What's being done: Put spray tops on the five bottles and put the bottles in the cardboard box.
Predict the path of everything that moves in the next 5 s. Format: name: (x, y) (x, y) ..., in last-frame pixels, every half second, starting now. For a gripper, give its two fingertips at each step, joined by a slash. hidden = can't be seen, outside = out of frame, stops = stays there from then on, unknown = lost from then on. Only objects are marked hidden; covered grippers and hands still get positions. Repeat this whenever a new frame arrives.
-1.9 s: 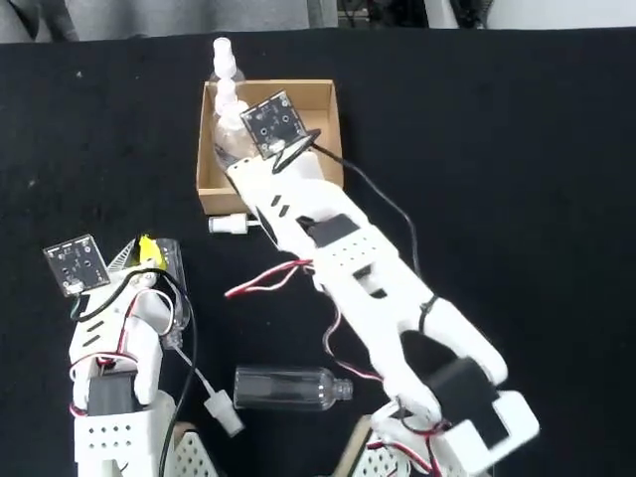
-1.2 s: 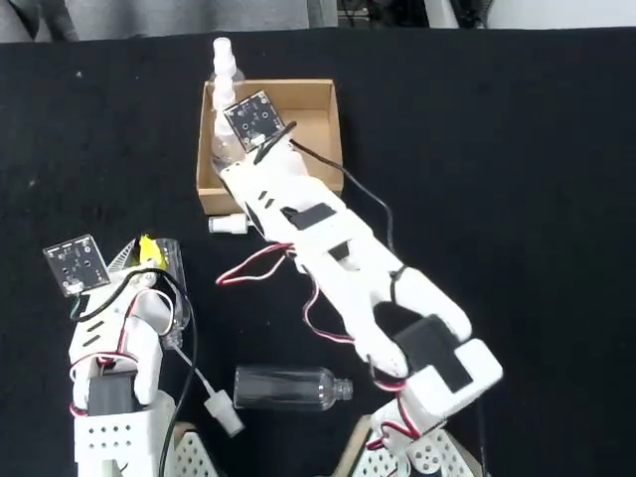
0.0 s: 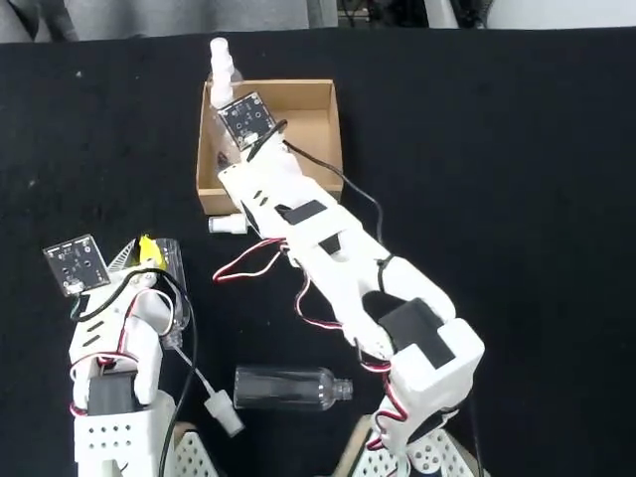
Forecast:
clear uncapped bottle: (290, 389) (290, 389) (290, 389) (290, 389) (290, 389) (290, 389) (290, 389) (290, 389) (290, 389) (298, 381) (314, 358)
left gripper: (136, 238)/(144, 236) (136, 238)/(144, 236) (135, 238)/(143, 236) (134, 238)/(142, 236) (118, 240)/(126, 236) (106, 241)/(114, 236) stops
right gripper: (219, 155)/(262, 145) (214, 161)/(266, 150) (219, 173)/(276, 152) (225, 184)/(286, 155) (242, 200)/(301, 170) (252, 241)/(305, 210) (255, 326)/(294, 284) (266, 399)/(289, 346) (280, 409)/(291, 362) (287, 401)/(299, 358) (297, 375)/(316, 335)

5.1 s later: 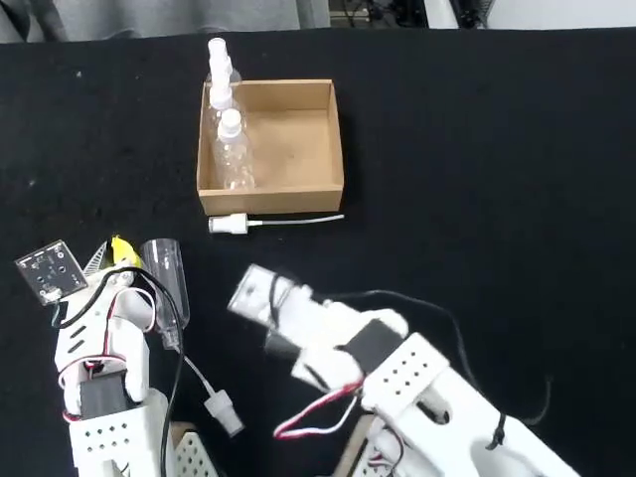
clear uncapped bottle: (318, 353) (329, 338) (341, 322) (352, 307) (373, 306) (394, 305) (388, 298) (379, 281) (377, 290) (367, 277) (381, 262)
right gripper: (299, 370)/(320, 330) (308, 348)/(335, 314) (318, 327)/(350, 299) (327, 305)/(365, 283) (349, 300)/(389, 286) (371, 295)/(412, 289) (368, 283)/(409, 286) (362, 265)/(402, 276) (363, 271)/(400, 289) (358, 256)/(391, 281) (377, 240)/(402, 271)

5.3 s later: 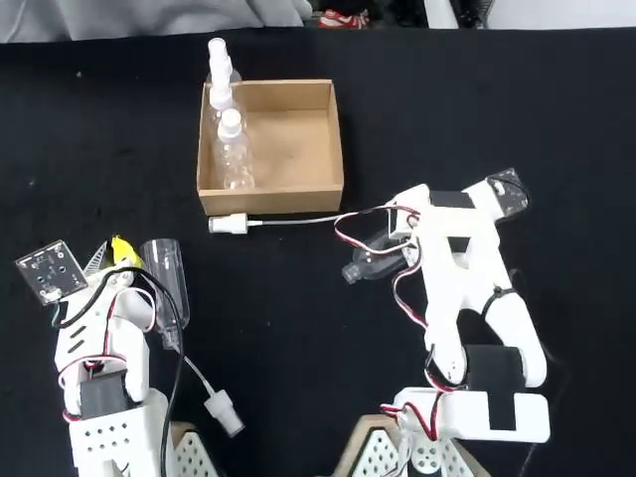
clear uncapped bottle: (390, 252) (402, 268) (402, 268) (402, 268) (402, 268) (402, 268) (402, 268) (402, 268) (405, 270) (408, 274) (410, 278)
right gripper: (389, 230)/(408, 265) (396, 242)/(418, 284) (391, 223)/(424, 264) (385, 238)/(435, 250) (386, 252)/(433, 242) (387, 266)/(430, 234) (396, 278)/(423, 233) (404, 290)/(415, 240) (409, 296)/(410, 247) (409, 298)/(412, 252) (406, 300)/(415, 257)

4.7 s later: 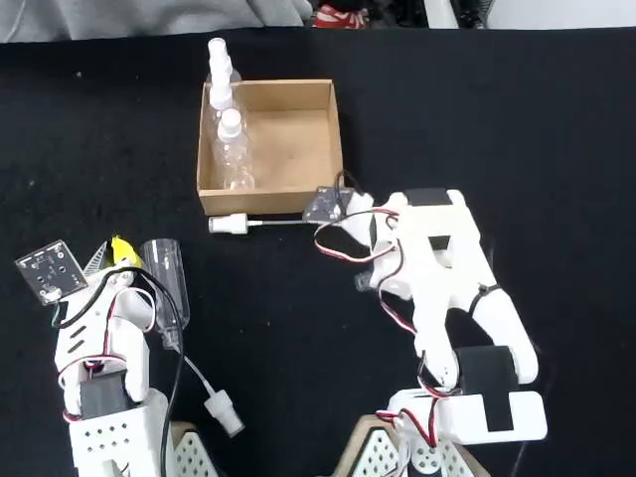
clear uncapped bottle: (408, 276) (411, 280) (412, 283) (412, 284) (413, 289) (414, 295) (421, 297) (406, 297) (388, 278) (370, 269) (370, 271)
right gripper: (407, 299)/(413, 254) (405, 301)/(416, 258) (404, 302)/(418, 262) (404, 304)/(418, 264) (405, 309)/(418, 268) (405, 315)/(418, 274) (407, 315)/(425, 275) (389, 311)/(413, 275) (366, 288)/(399, 256) (347, 274)/(384, 247) (345, 270)/(384, 247)

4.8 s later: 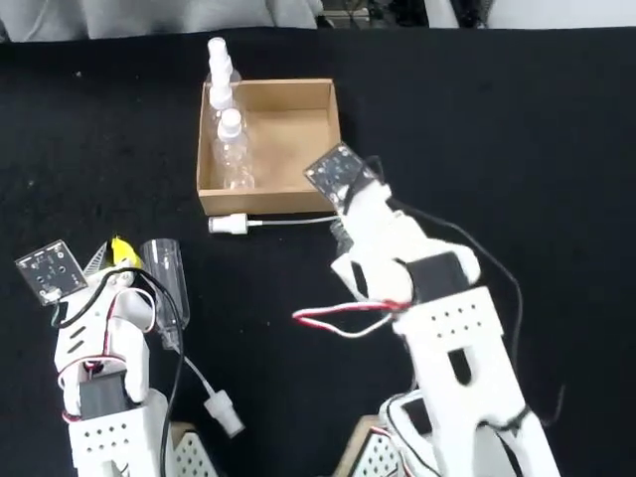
clear uncapped bottle: (369, 271) (372, 270) (376, 269) (381, 267) (381, 267) (381, 266) (398, 257) (414, 249) (421, 244) stops
left gripper: (106, 241)/(114, 236) (107, 249)/(129, 239) (108, 258)/(143, 242) (108, 265)/(154, 244) (127, 290)/(193, 285) (142, 305)/(201, 299) (155, 318)/(201, 334) (169, 331)/(200, 369) (190, 346)/(196, 398) (211, 374)/(213, 419) (219, 386)/(221, 423)
right gripper: (345, 272)/(384, 248) (346, 266)/(385, 245) (346, 259)/(387, 241) (349, 253)/(391, 237) (348, 253)/(391, 237) (348, 251)/(391, 236) (366, 240)/(410, 230) (383, 230)/(427, 224) (392, 225)/(436, 220) stops

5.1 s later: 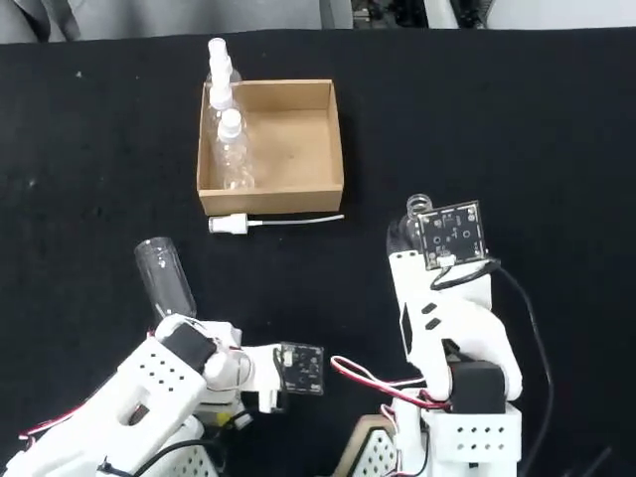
clear uncapped bottle: (421, 244) (421, 244) (421, 244) (421, 244) (421, 244) (421, 244) (421, 244) (414, 247) (407, 250) (392, 256) (374, 262)
white spray top with tube: (219, 395) (217, 393) hidden hidden hidden hidden hidden hidden hidden (225, 179) (221, 173)
clear uncapped bottle: (168, 288) (160, 291) (123, 304) (71, 291) (48, 280) stops
left gripper: (221, 388)/(223, 423) (227, 405)/(229, 427) (231, 409)/(232, 424) (233, 407)/(235, 419) (236, 381)/(240, 392) (245, 346)/(253, 357) (257, 315)/(268, 325) (240, 252)/(257, 257) (223, 190)/(246, 188) (206, 146)/(233, 138) (197, 143)/(227, 132)
right gripper: (392, 225)/(436, 220) (392, 225)/(436, 220) (392, 225)/(436, 220) (392, 225)/(436, 220) (392, 225)/(436, 220) (392, 225)/(436, 220) (392, 225)/(436, 220) (384, 227)/(429, 221) (376, 230)/(421, 223) (360, 238)/(403, 227) (341, 247)/(384, 233)

